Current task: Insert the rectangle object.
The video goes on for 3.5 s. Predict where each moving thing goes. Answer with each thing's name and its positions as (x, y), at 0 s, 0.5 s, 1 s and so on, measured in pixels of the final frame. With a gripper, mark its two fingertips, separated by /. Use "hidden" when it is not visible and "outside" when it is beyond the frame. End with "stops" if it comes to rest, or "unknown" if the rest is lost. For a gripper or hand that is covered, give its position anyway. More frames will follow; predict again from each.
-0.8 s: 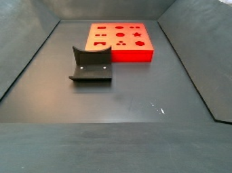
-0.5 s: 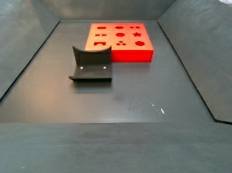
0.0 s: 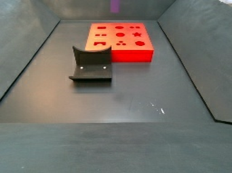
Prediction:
purple rectangular peg: (115, 1) (107, 8) (103, 13) (103, 13) (104, 14) (104, 15) (103, 17) (100, 23)
robot gripper: outside outside (98, 8)/(108, 9) (98, 8)/(109, 9) (99, 8)/(109, 9) (98, 10)/(109, 10) (98, 12)/(108, 13) (95, 19)/(105, 20)

